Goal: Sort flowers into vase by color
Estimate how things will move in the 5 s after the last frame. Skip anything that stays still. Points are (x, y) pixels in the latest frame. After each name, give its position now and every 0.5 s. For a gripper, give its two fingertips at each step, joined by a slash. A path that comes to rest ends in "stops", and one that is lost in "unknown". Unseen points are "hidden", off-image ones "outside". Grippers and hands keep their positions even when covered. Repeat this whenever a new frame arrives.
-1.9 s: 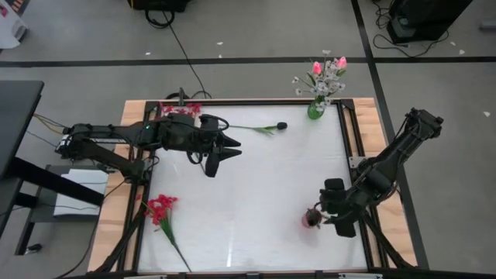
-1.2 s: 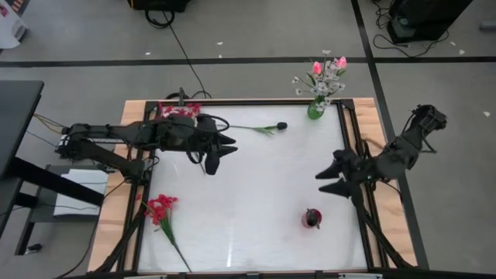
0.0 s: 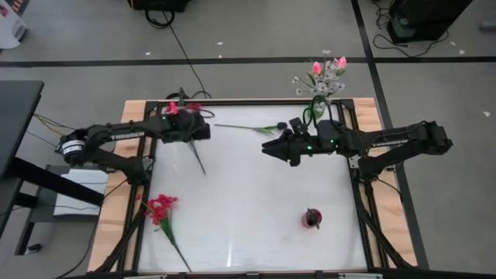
red flower bunch: (185, 129) (185, 129) (185, 128) (187, 128) (195, 126) (216, 109) (231, 111) (249, 120) (262, 127) (264, 129) (272, 122)
robot's left gripper: (190, 134)/(196, 133) (180, 129)/(192, 126) (181, 134)/(193, 132) (186, 134)/(189, 134) (195, 131)/(195, 131) (222, 111)/(222, 111) (238, 125)/(238, 125) (263, 135)/(263, 136) (268, 140)/(268, 141) (269, 138)/(269, 144) (246, 124)/(248, 133)

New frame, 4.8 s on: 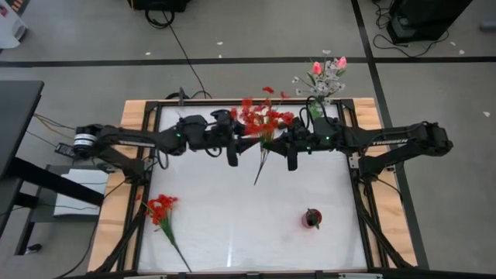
red glass vase: (312, 219) (312, 219) (312, 219) (312, 219) (312, 219) (312, 219) (312, 219) (312, 219) (312, 219) (315, 220) (327, 224)
red flower bunch: (264, 127) (284, 113) (303, 129) (319, 145) (334, 167) (338, 187) (326, 194) (314, 198) (320, 204) (336, 217) (325, 224)
black flower with green stem: (313, 218) (313, 218) (313, 218) (313, 218) (313, 218) (313, 218) (313, 218) (313, 218) (313, 218) (318, 210) (332, 211)
robot's left gripper: (260, 130)/(262, 139) (221, 113)/(225, 121) (194, 119)/(198, 126) stops
robot's right gripper: (263, 145)/(263, 144) (279, 134)/(279, 133) (299, 143)/(299, 142) (312, 154)/(312, 153) (331, 180)/(331, 179) (330, 198)/(329, 197) (322, 202)/(322, 201) (318, 204)/(316, 201) (321, 211)/(317, 201) (339, 228)/(334, 221) (343, 221)/(337, 215)

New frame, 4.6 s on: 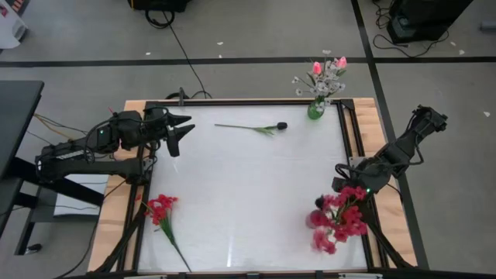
red glass vase: (316, 220) (328, 224) (334, 226) (334, 226) (334, 226) (334, 226) (332, 226) (329, 225) stops
red flower bunch: (338, 219) (323, 225) (316, 231) (318, 232) (318, 234) (316, 232) (307, 224) (299, 213) (309, 194) (310, 192) (308, 190)
black flower with green stem: (319, 208) (334, 211) (341, 214) (340, 214) (339, 214) (335, 218) (328, 216) (322, 214) (327, 215) stops
robot's right gripper: (341, 228)/(337, 221) (343, 221)/(338, 215) (371, 236)/(362, 230) (354, 219)/(350, 210) (350, 225)/(343, 209) (343, 229)/(337, 214) (331, 228)/(328, 213) (329, 229)/(327, 215) (333, 230)/(331, 218) (342, 231)/(339, 217) (337, 231)/(335, 222)

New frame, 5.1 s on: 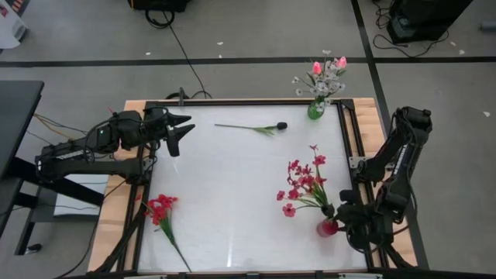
red glass vase: (327, 228) (319, 226) (319, 228) (319, 228) (317, 221) (315, 215) (315, 215) (315, 217) (319, 221) (324, 230) (328, 233)
red flower bunch: (308, 189) (306, 181) (318, 175) (313, 177) (312, 184) (311, 191) (307, 194) (307, 194) (312, 197) (326, 219) (337, 240)
black flower with green stem: (328, 215) (320, 208) (320, 207) (320, 206) (320, 208) (317, 208) (316, 211) (315, 209) (317, 209) (331, 230) (341, 235)
robot's right gripper: (335, 230)/(333, 220) (329, 229)/(327, 219) (323, 225)/(322, 210) (317, 221)/(316, 211) (315, 213)/(315, 212) (313, 211)/(313, 208) (316, 219)/(315, 208) (315, 211)/(315, 206) (318, 212)/(318, 209) (324, 231)/(321, 216) (340, 238)/(333, 223)

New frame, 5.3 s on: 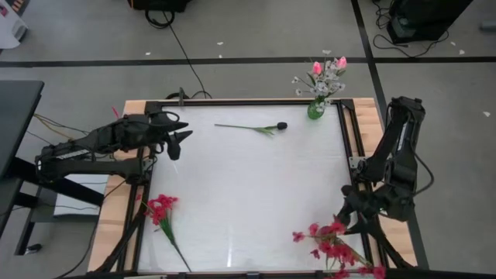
black tulip: (257, 128) (257, 128) (257, 128) (257, 128) (257, 128) (257, 127) (255, 126) (261, 120) (276, 125) (292, 132) (304, 138)
robot's left gripper: (188, 125)/(192, 132) (189, 126)/(193, 132) (218, 125)/(222, 132) (238, 119)/(240, 126) (249, 122)/(248, 129) (248, 127)/(248, 132) (247, 127)/(247, 127) (251, 119)/(251, 119) (263, 139)/(263, 139) (283, 142)/(283, 142) (285, 147)/(285, 147)
robot's right gripper: (343, 234)/(335, 219) (337, 212)/(335, 200) (316, 180)/(318, 176) (298, 168)/(301, 167) (283, 169)/(287, 170) (280, 170)/(284, 171) (280, 171)/(284, 171) (291, 162)/(291, 160) (292, 156)/(291, 148) (295, 149)/(295, 137) (296, 144)/(296, 135)

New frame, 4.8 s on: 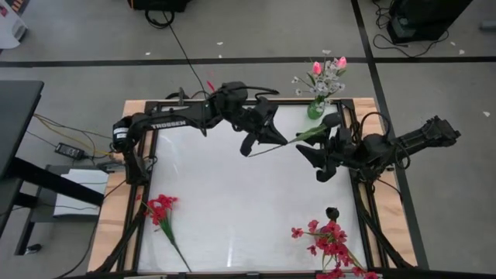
black tulip: (302, 136) (304, 139) (310, 146) (327, 164) (342, 184) (352, 184) (350, 195) (351, 197) (350, 199) (346, 208) (343, 219)
robot's left gripper: (285, 144)/(285, 144) (286, 146)/(285, 147) (275, 127)/(273, 137) (250, 110)/(251, 121) (239, 111)/(243, 121) (238, 118)/(244, 128) stops
robot's right gripper: (296, 145)/(296, 134) (296, 139)/(296, 139) (295, 146)/(296, 145) (323, 165)/(322, 164) (337, 193)/(337, 192) (348, 191)/(347, 190) (343, 208)/(342, 207) (345, 210)/(344, 209) (347, 207)/(346, 207) (341, 216)/(340, 215) (346, 231)/(343, 227)

